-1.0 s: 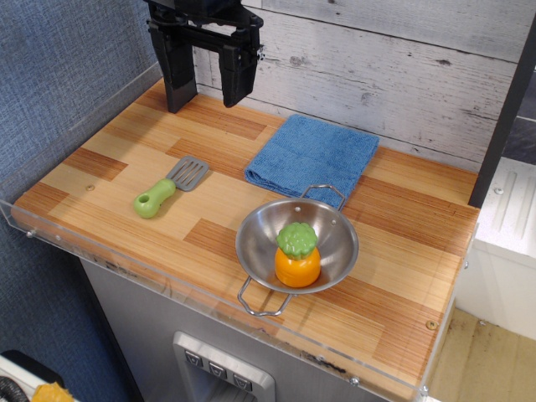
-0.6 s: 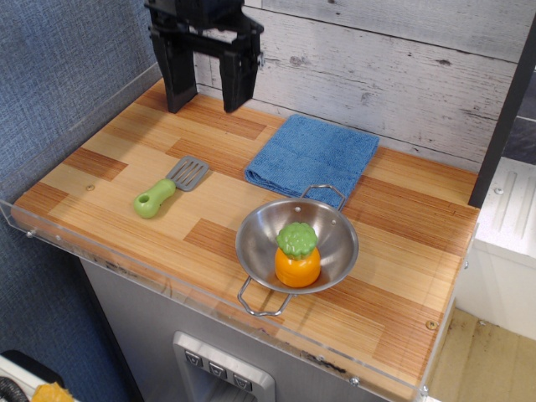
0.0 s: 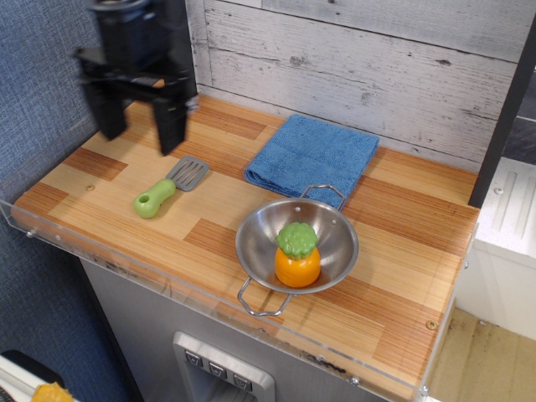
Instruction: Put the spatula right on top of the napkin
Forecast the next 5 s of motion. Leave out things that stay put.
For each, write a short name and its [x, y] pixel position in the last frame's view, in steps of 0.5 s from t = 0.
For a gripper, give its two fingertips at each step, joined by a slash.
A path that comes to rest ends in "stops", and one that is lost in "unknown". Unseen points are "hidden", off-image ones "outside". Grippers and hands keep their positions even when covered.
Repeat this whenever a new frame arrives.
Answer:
green-handled spatula: [171, 186] [171, 186] [171, 186] [171, 186] [171, 186] [170, 180] [186, 139] [279, 103] [307, 113] [299, 134] [292, 154]
black robot gripper: [113, 137]/[167, 153] [107, 169]/[156, 181] [111, 187]/[158, 201] [125, 195]/[169, 209] [145, 192]/[178, 205] [144, 186]/[171, 196] [160, 144]/[183, 152] [254, 109]/[277, 117] [281, 121]/[305, 129] [273, 127]/[309, 139] [265, 134]/[314, 149]

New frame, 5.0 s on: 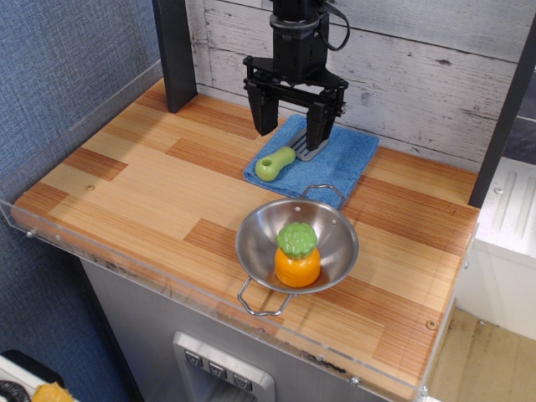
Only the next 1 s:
black robot gripper: [265, 134]/[314, 149] [236, 108]/[288, 125] [207, 83]/[261, 100]

